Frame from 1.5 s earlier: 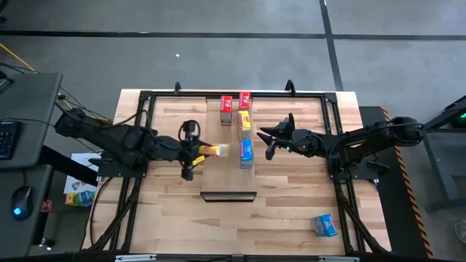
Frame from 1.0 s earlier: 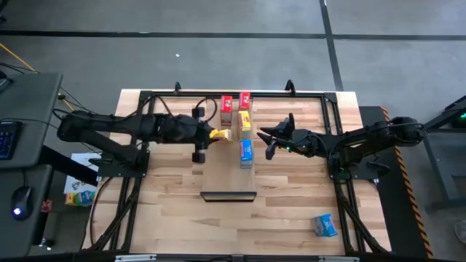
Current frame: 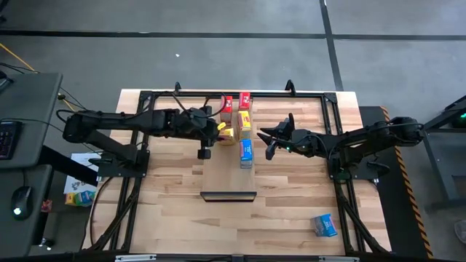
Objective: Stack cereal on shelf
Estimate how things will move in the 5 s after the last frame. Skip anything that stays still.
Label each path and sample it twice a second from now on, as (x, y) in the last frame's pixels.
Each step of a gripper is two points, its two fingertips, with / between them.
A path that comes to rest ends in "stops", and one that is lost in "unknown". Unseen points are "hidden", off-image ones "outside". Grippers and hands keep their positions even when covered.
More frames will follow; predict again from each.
robot's left gripper: (222, 132)/(222, 138) (221, 129)/(221, 140) (220, 122)/(220, 137) (208, 128)/(210, 136) (214, 149)/(214, 149) (222, 147)/(222, 147) (218, 134)/(218, 134) (218, 126)/(218, 126) (215, 131)/(215, 131) (221, 133)/(221, 133) (209, 125)/(209, 125)

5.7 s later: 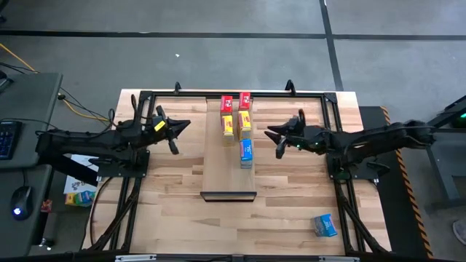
blue cereal box: (324, 226) (324, 226) (324, 226) (324, 226) (324, 226) (324, 226) (324, 226) hidden hidden hidden (263, 221)
robot's right gripper: (264, 132)/(266, 128) (286, 149)/(290, 145) (308, 194)/(320, 185) (322, 216)/(338, 211) (322, 220)/(338, 215) (320, 221)/(336, 216) (319, 223)/(335, 218) (322, 225)/(338, 221) (321, 224)/(333, 219) (320, 228)/(327, 224) (272, 222)/(275, 215)

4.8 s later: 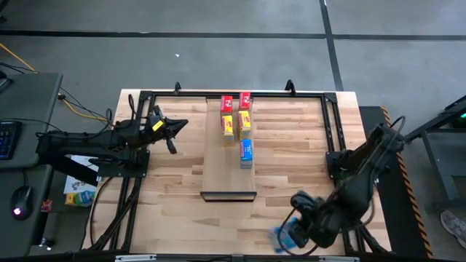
blue cereal box: (285, 236) (230, 199) (234, 182) (234, 179) (230, 176) (224, 175) (222, 170) (221, 168) stops
robot's right gripper: (293, 231)/(298, 226) (241, 197)/(243, 188) (240, 174)/(243, 166) (238, 177)/(240, 169) (231, 175)/(233, 166) (226, 175)/(228, 166) (222, 169)/(225, 161) (220, 168)/(225, 153) (226, 169)/(229, 152) (239, 180)/(240, 163) (260, 177)/(261, 168)

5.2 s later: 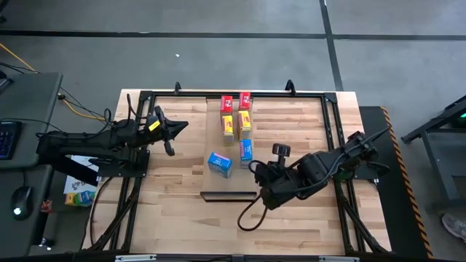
robot's left gripper: (188, 123)/(188, 123) (188, 124)/(188, 124) (193, 138)/(193, 138) (196, 172)/(196, 172) (200, 181)/(200, 181) (201, 184)/(201, 184) (211, 169)/(211, 169) (215, 164)/(215, 164) (218, 158)/(218, 158) (220, 155)/(220, 155) (205, 155)/(205, 155)
robot's right gripper: (262, 172)/(262, 171) (279, 171)/(279, 171) (275, 173)/(275, 173) (272, 161)/(272, 161) stops

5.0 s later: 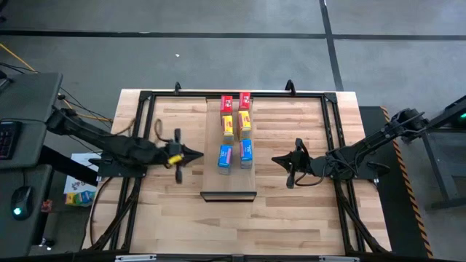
robot's left gripper: (205, 155)/(205, 155) (188, 139)/(188, 139) (187, 151)/(187, 151) (186, 153)/(186, 153) stops
robot's right gripper: (272, 159)/(272, 159) (272, 159)/(272, 159) (272, 159)/(272, 159) (276, 157)/(276, 157) (288, 146)/(288, 146) (290, 150)/(290, 150) stops

